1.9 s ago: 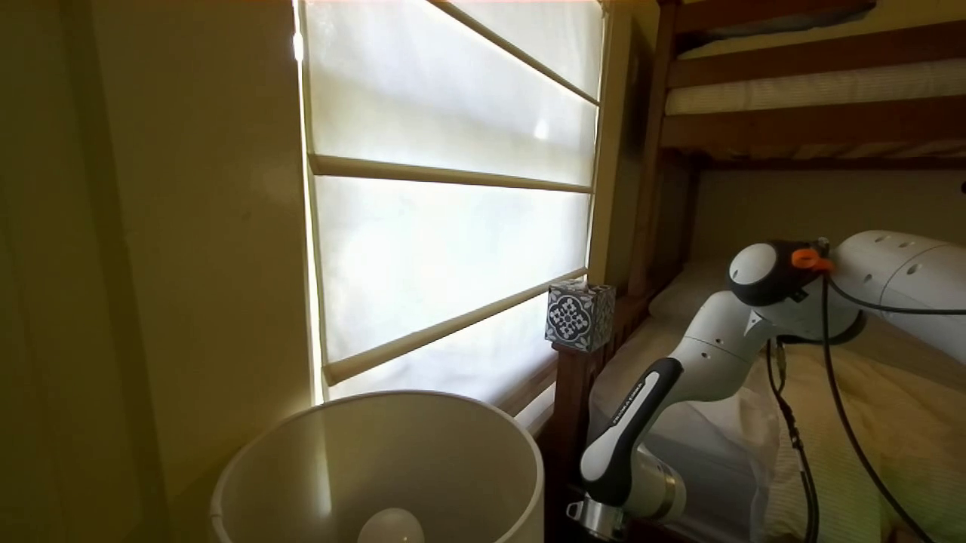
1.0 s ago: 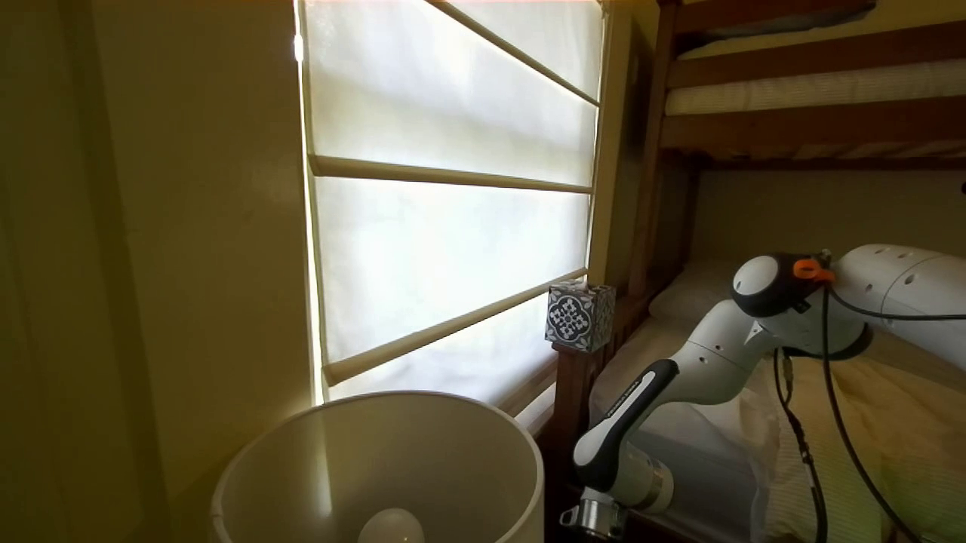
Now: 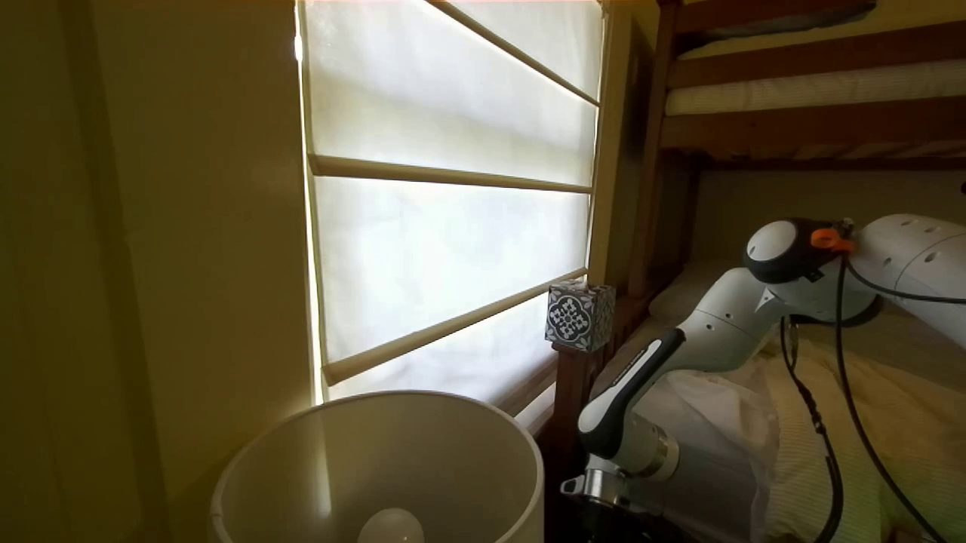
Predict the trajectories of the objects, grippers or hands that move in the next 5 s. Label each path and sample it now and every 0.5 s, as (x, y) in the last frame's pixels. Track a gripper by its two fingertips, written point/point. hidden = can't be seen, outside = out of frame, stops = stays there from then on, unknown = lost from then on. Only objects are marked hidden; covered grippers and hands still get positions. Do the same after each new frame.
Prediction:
white fairy tale book: hidden hidden hidden (570, 539) (578, 540) (586, 540) (595, 513) (583, 489) (576, 476) (569, 461) (596, 404)
gripper: outside outside outside (594, 525)/(594, 528) (620, 532)/(620, 532) (621, 533)/(621, 534) (607, 481)/(606, 481) (593, 449)/(591, 449) (593, 462)/(589, 462) (569, 437)/(564, 438) (610, 365)/(603, 366)

